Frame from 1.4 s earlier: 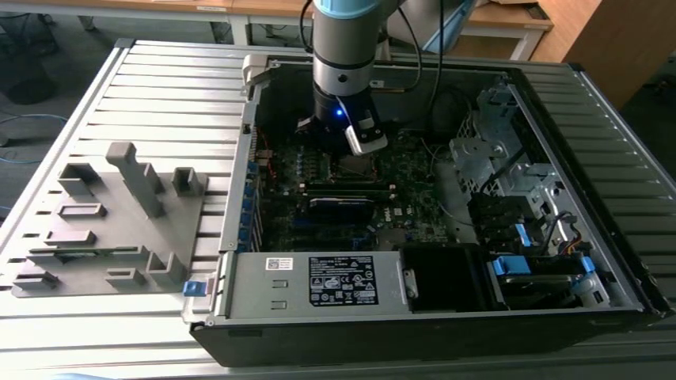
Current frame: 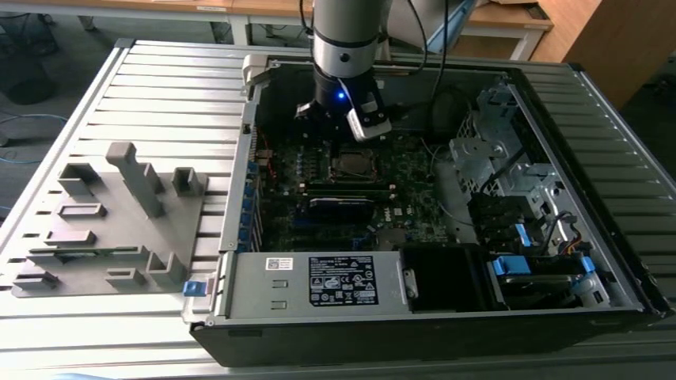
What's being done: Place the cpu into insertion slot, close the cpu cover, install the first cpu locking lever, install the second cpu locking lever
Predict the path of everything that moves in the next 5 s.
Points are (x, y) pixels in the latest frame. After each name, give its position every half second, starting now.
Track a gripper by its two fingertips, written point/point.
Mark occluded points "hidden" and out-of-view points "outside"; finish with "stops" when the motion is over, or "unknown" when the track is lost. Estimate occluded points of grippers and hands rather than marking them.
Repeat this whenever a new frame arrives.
gripper: (340, 154)/(339, 154) (340, 153)/(339, 153) (346, 153)/(346, 153) (355, 153)/(355, 153) stops

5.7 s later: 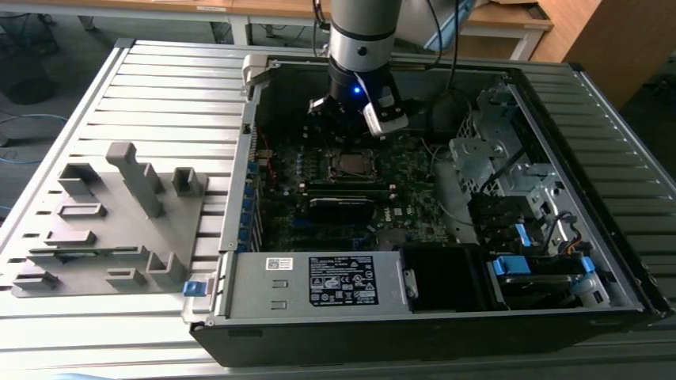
gripper: (351, 150)/(351, 150) (348, 150)/(347, 150) (347, 150)/(347, 150) (348, 147)/(347, 146) (348, 144)/(348, 144) (348, 144)/(348, 143) (345, 144)/(345, 144) (339, 144)/(339, 144) (333, 145)/(332, 145) (326, 145)/(326, 145) (322, 145)/(322, 145)

